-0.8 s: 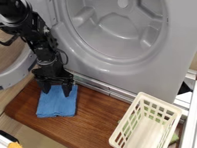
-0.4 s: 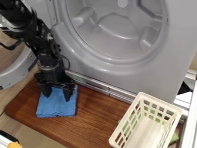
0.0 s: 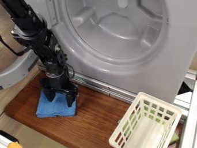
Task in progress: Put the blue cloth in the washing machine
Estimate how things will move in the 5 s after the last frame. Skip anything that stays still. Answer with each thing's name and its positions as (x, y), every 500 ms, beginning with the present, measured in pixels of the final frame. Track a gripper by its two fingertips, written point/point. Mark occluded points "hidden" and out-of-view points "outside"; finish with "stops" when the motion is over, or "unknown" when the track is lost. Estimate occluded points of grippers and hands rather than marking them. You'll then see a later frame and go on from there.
blue cloth: (58, 100) (58, 100) (59, 101) (62, 102) (62, 108) (75, 99) (92, 67) (105, 41) (112, 42) (114, 46) (114, 47)
black robot gripper: (51, 102)/(70, 107) (52, 106)/(70, 111) (54, 108)/(69, 113) (59, 109)/(67, 112) (59, 114)/(66, 117) (71, 105)/(77, 108) (85, 73)/(93, 77) (97, 48)/(105, 51) (104, 48)/(113, 51) (106, 51)/(123, 54) (105, 53)/(127, 57)

